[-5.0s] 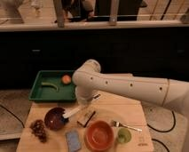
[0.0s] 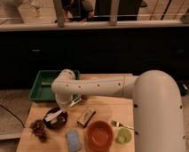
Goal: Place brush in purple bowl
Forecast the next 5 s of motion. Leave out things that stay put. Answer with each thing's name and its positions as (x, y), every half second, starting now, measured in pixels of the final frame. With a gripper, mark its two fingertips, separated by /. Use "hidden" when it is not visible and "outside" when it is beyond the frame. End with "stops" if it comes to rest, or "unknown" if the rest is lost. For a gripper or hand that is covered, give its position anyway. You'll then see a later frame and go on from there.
white dish brush: (60, 112) (60, 112) (60, 111) (60, 111) (60, 111) (61, 113) (67, 109) stops
robot's right gripper: (63, 112)/(62, 111) (63, 112)/(62, 110) (63, 111)/(62, 110) (64, 112)/(62, 108) (67, 117)/(57, 105) (68, 119)/(55, 105) stops

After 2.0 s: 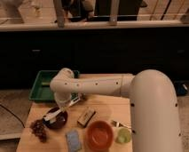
white dish brush: (60, 111) (61, 113) (67, 109) stops

